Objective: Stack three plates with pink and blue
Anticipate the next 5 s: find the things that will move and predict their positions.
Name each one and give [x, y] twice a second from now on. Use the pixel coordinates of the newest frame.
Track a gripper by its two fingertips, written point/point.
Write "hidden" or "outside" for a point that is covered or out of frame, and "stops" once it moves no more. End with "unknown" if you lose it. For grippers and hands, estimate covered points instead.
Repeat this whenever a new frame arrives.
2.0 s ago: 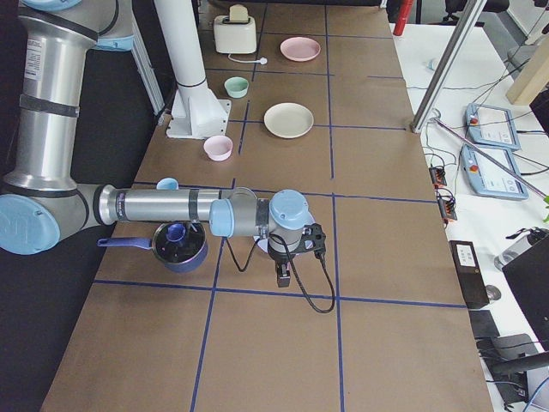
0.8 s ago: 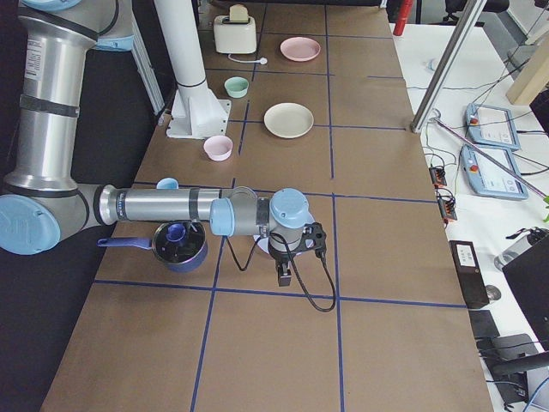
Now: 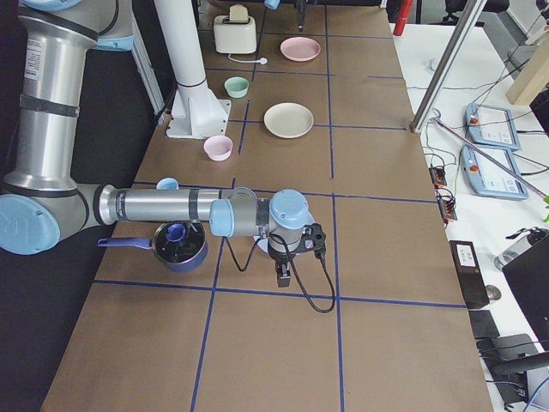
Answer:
pink plate: [300, 49] [301, 49] [303, 51] [305, 53] [300, 75] [294, 101] [290, 113] [288, 119] stops
right gripper: [300, 31]/[300, 27] [299, 40]/[299, 37] [301, 41]/[301, 38] [303, 42]/[303, 39] [296, 63]/[296, 59] [289, 86]/[289, 82] [285, 97]/[285, 93] [283, 100]/[283, 96] [296, 70]/[297, 67] [307, 45]/[308, 42] outside

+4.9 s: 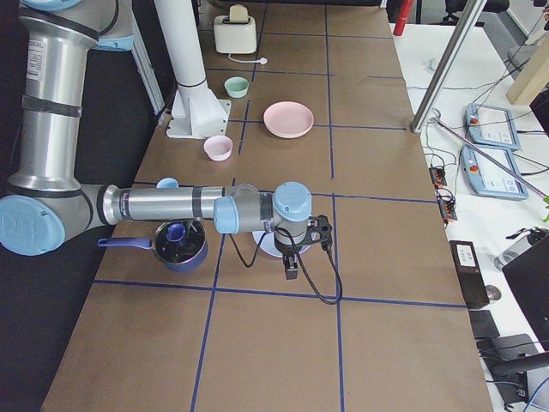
blue plate: [284, 232] [284, 228] [284, 226] [284, 224] [285, 220] [294, 193] [303, 166] [300, 145] [294, 125] [290, 116] [289, 117]
left gripper: [292, 279]/[292, 275] [286, 282]/[286, 277] [278, 279]/[279, 273] [278, 272]/[279, 266] [279, 264]/[280, 259] [288, 234]/[289, 229] [297, 204]/[298, 200] [294, 175]/[295, 171] [287, 146]/[287, 143] [288, 134]/[288, 130] [296, 137]/[296, 133]

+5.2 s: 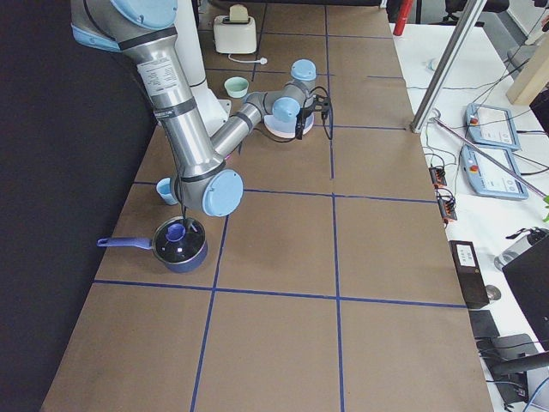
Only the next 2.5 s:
left gripper: [299, 139]/[299, 135] [322, 201]/[323, 197] [308, 268]/[309, 264] [292, 291]/[292, 287] [284, 298]/[284, 294] [280, 301]/[280, 297]

